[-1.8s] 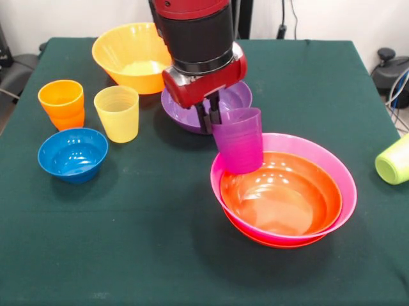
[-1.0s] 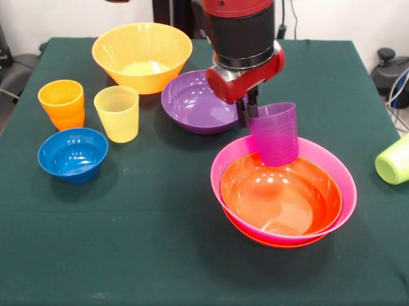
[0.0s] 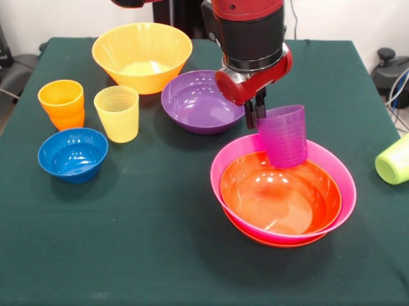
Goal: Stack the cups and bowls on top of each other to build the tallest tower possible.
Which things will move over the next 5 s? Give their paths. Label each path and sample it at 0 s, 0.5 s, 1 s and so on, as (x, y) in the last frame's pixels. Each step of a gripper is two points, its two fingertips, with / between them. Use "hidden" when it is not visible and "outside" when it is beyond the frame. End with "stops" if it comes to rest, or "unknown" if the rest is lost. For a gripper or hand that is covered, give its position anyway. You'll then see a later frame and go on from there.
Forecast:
translucent purple cup: (283, 136) (284, 138) (279, 138) (265, 139) (262, 138) (266, 145) (267, 155) (265, 158) (260, 155) (259, 150) (259, 148)
large pink bowl: (283, 189) (280, 186) (281, 186) (282, 186) (280, 184) (279, 183) (278, 181) (277, 180) (275, 174) (272, 167) (271, 164)
orange bowl: (281, 194) (278, 191) (279, 192) (280, 191) (278, 189) (277, 189) (276, 187) (276, 186) (274, 180) (271, 174) (271, 171)
orange bowl: (278, 207) (275, 204) (277, 205) (278, 203) (276, 201) (275, 201) (274, 200) (274, 198) (273, 193) (270, 188) (270, 186)
gripper: (261, 123)/(261, 123) (261, 125)/(261, 125) (255, 125)/(255, 125) (240, 125)/(240, 125) (240, 124)/(240, 124) (244, 133)/(244, 133) (247, 141)/(247, 141) (239, 144)/(239, 144) (238, 141)/(238, 141) (235, 136)/(235, 136) (236, 134)/(236, 134)

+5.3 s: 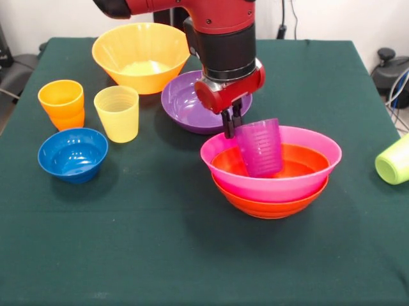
translucent purple cup: (259, 148) (282, 135) (290, 120) (290, 122) (290, 127) (290, 132) (290, 133) (285, 133) (276, 147) (266, 165) (260, 174)
large pink bowl: (271, 164) (263, 175) stops
orange bowl: (271, 171) (261, 180) stops
orange bowl: (270, 186) (259, 194) stops
gripper: (245, 131)/(245, 131) (266, 117)/(266, 117) (266, 107)/(266, 107) (267, 107)/(267, 107) (267, 116)/(267, 116) (266, 125)/(266, 125) (268, 118)/(268, 118) (259, 119)/(259, 119) (249, 139)/(249, 139) (242, 152)/(242, 152) (235, 161)/(235, 161)

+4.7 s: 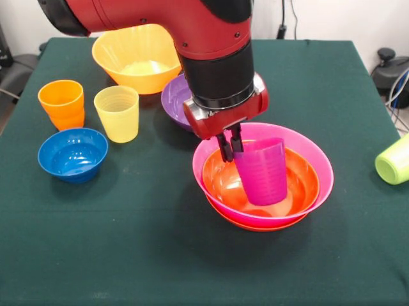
translucent purple cup: (262, 171) (258, 177) (254, 177) (254, 177) (254, 177) (252, 173) (251, 158) (252, 147) (258, 134) (275, 140) (280, 151)
gripper: (238, 156)/(238, 156) (234, 162)/(234, 162) (229, 165)/(229, 165) (229, 165)/(229, 165) (230, 165)/(230, 165) (229, 161)/(229, 161) (226, 142)/(226, 142) (227, 132)/(227, 132) (234, 118)/(234, 118) (255, 127)/(255, 127) (258, 137)/(258, 137)

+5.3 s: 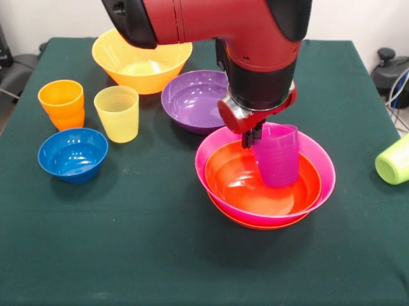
translucent purple cup: (277, 155) (276, 158) (272, 157) (268, 154) (265, 155) (263, 156) (256, 161) (252, 155) (250, 152) stops
gripper: (255, 145)/(255, 145) (254, 149)/(254, 149) (249, 147)/(249, 147) (247, 143)/(247, 143) (243, 143)/(243, 143) (242, 142)/(242, 142) (253, 137)/(230, 149) (252, 137)/(228, 149) (251, 136)/(228, 148) (257, 129)/(232, 141) (258, 125)/(233, 137)

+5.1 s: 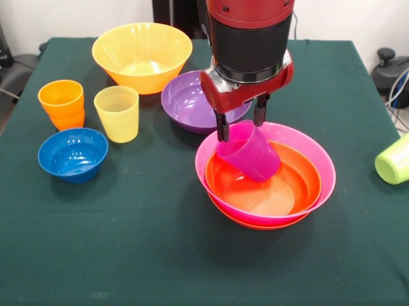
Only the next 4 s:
gripper: (259, 125)/(233, 136) (265, 122)/(239, 134) (266, 119)/(241, 131) (255, 96)/(231, 108) (225, 83)/(201, 94) (225, 87)/(200, 97) (247, 88)/(224, 99) (294, 75)/(272, 85) (299, 71)/(277, 81)

